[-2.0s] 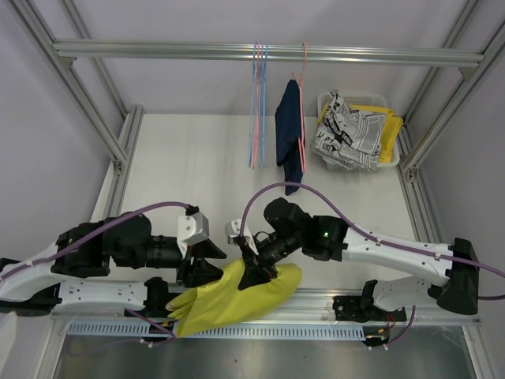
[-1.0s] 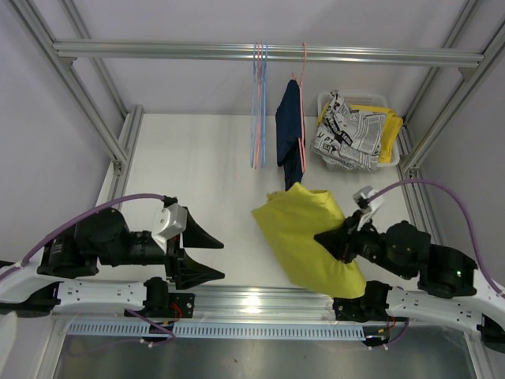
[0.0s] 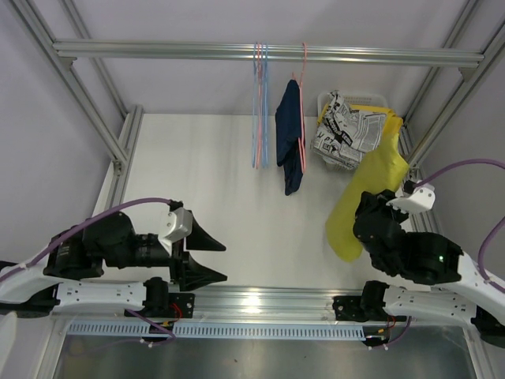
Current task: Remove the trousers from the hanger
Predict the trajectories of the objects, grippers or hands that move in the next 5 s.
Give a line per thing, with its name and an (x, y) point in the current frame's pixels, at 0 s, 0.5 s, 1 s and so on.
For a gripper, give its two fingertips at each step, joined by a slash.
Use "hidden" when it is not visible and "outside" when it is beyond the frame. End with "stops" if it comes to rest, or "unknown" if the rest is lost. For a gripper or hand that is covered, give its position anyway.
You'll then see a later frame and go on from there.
yellow trousers: (367, 199) (390, 179) (377, 166) (369, 159) (366, 147) (365, 137) (364, 132) stops
robot's left gripper: (227, 249)/(229, 276) (230, 251)/(233, 277) (229, 251)/(233, 277) (225, 248)/(231, 273) (226, 248)/(234, 273) (229, 246)/(238, 271) (230, 245)/(240, 272) (230, 245)/(241, 273) (227, 245)/(237, 272) (226, 243)/(236, 271) (219, 218)/(235, 245)
robot's right gripper: (367, 192)/(370, 194) (390, 171)/(392, 174) (378, 157)/(379, 160) (372, 135)/(373, 138) (367, 118)/(369, 120) (368, 105)/(370, 108) (364, 99)/(368, 106) (362, 71)/(371, 87) (355, 103)/(360, 111) (355, 92)/(362, 102) (338, 121)/(349, 132)

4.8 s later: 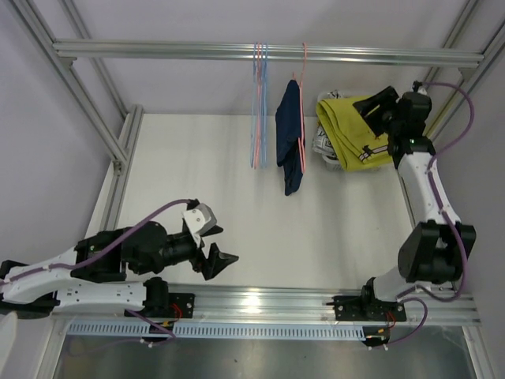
navy blue trousers: (290, 137) (290, 137) (290, 137) (290, 137) (290, 137) (294, 143) (298, 151) (303, 150) (307, 144) (306, 148) (305, 149)
pink wire hanger: (301, 114) (301, 114) (301, 114) (301, 114) (301, 114) (309, 114) (315, 114) (319, 113) (319, 111) (316, 109) (316, 107)
robot's left gripper: (223, 230)/(238, 256) (217, 195)/(238, 223) (262, 141)/(286, 158) (294, 119)/(314, 124) (297, 121)/(317, 122) (319, 112)/(334, 110) (323, 112)/(332, 110) (326, 113)/(328, 112) (323, 110)/(325, 110) (320, 108)/(321, 107) (321, 103)/(321, 103)
robot's right gripper: (355, 104)/(364, 116) (319, 165)/(334, 169) (328, 201)/(341, 202) (324, 209)/(338, 209) (321, 211)/(336, 211) (318, 212)/(335, 212) (316, 211)/(333, 211) stops

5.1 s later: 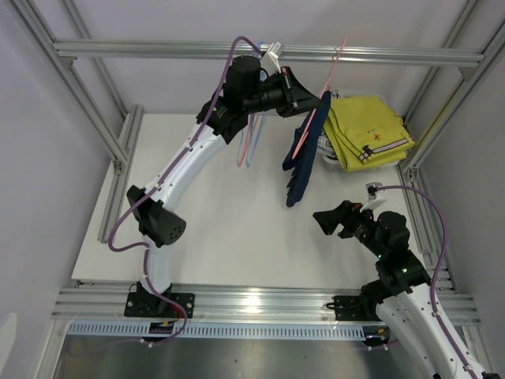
navy blue trousers: (305, 149) (306, 149) (306, 148) (308, 149) (315, 152) (314, 152) (314, 152) (314, 152) (314, 152) (314, 147) (311, 132)
pink wire hanger: (316, 106) (316, 103) (317, 102) (322, 103) (334, 112) (336, 113) (337, 113) (337, 113) (337, 113) (336, 112) (332, 107)
robot's left gripper: (320, 102)/(321, 102) (319, 99)/(319, 99) (320, 97)/(320, 97) (318, 97)/(318, 97) (294, 78)/(305, 75) (280, 98)/(294, 99) (246, 141)/(262, 147) (234, 152)/(251, 159) (230, 151)/(248, 158) stops
robot's right gripper: (314, 213)/(332, 213) (315, 213)/(332, 213) (315, 213)/(332, 213) (331, 155)/(346, 159) (332, 127)/(344, 134) (354, 113)/(366, 123) (351, 102)/(353, 113) (341, 96)/(337, 105) (328, 97)/(323, 104) (325, 101)/(324, 102) (320, 98)/(320, 98)

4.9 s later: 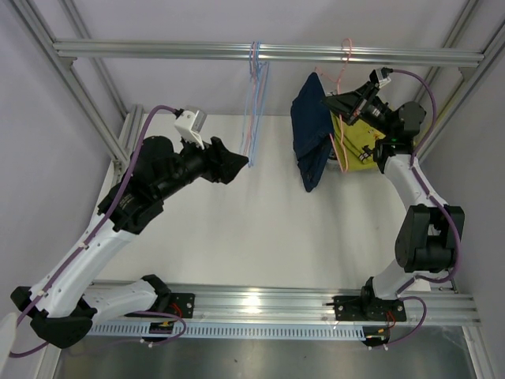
navy blue trousers: (312, 131) (310, 136) (315, 138) (306, 129) (303, 143) (297, 156) (296, 165) (293, 170) (287, 176) (276, 183) (273, 186)
pink wire hanger: (334, 107) (328, 108) (332, 111) (331, 120) (321, 135) (310, 149) (304, 155) (300, 158) (294, 164) (281, 180) (278, 189)
robot's left gripper: (229, 151)/(247, 158) (229, 151)/(248, 158) (230, 152)/(249, 159) (242, 164)/(264, 178) (235, 168)/(263, 184) (236, 170)/(266, 188) (240, 176)/(271, 195) (251, 181)/(281, 202) (256, 183)/(286, 203) (255, 181)/(285, 201) (260, 186)/(283, 202)
robot's right gripper: (322, 99)/(322, 99) (314, 101)/(314, 101) (315, 101)/(315, 101) (316, 108)/(316, 108) (300, 127)/(300, 127) (292, 137)/(292, 137) (288, 142)/(288, 142) (285, 141)/(285, 141) (273, 151)/(273, 151) (259, 164)/(259, 164) (259, 171)/(259, 171)

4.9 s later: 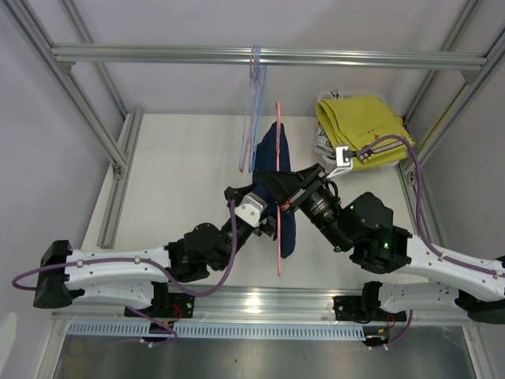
navy blue trousers: (275, 186) (268, 186) (271, 195) (273, 196) (273, 192) (275, 189) (277, 193) (276, 194) (282, 194) (287, 193) (287, 192)
pink wire hanger: (279, 187) (278, 193) (289, 202) (291, 203) (288, 200) (285, 198) (289, 202) (296, 204) (305, 204) stops
robot's left gripper: (258, 184)/(283, 201) (267, 192)/(279, 200) (274, 200)/(274, 200) (270, 198)/(281, 208) (272, 194)/(285, 206) (277, 199)/(284, 205) (275, 197)/(287, 208) (275, 196)/(288, 209) (274, 196)/(287, 209) (274, 197)/(289, 212) (273, 198)/(289, 214)
robot's right gripper: (257, 170)/(257, 170) (256, 177)/(256, 177) (269, 189)/(269, 189) (275, 191)/(275, 191) (263, 179)/(263, 179) (264, 182)/(264, 182) (267, 186)/(267, 186) (277, 187)/(277, 187) (288, 187)/(288, 187) (290, 186)/(290, 186) (286, 184)/(286, 184)

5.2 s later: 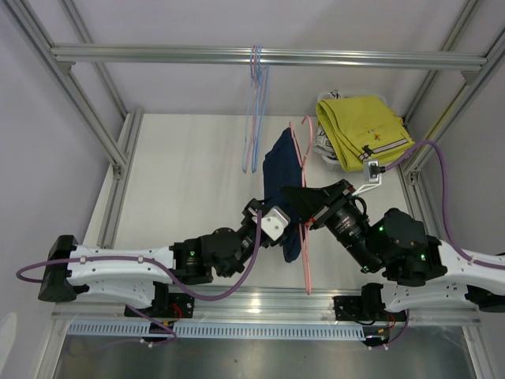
navy blue trousers: (284, 192) (279, 193) (275, 195) (270, 198) (266, 202) (262, 212) (255, 203) (252, 198) (251, 196) (235, 203) (220, 207)
pink wire hanger: (302, 203) (296, 204) (291, 207) (285, 209) (283, 214) (290, 223) (299, 213) (300, 211) (298, 211) (299, 226) (300, 234)
robot's left gripper: (273, 198)/(289, 214) (267, 194)/(285, 208) (264, 189)/(282, 200) (269, 192)/(272, 193) (246, 180)/(246, 180) (245, 185)/(245, 185) (224, 181)/(224, 181) (217, 183)/(217, 183) (217, 185)/(217, 185) (216, 186)/(216, 186) (206, 178)/(206, 178)
robot's right gripper: (283, 185)/(283, 185) (275, 189)/(275, 189) (272, 187)/(272, 187) (272, 185)/(272, 185) (264, 221)/(264, 221) (279, 227)/(279, 227) (300, 224)/(300, 224) (295, 223)/(295, 223) (296, 226)/(296, 226) (297, 229)/(297, 229) (306, 239)/(306, 239)

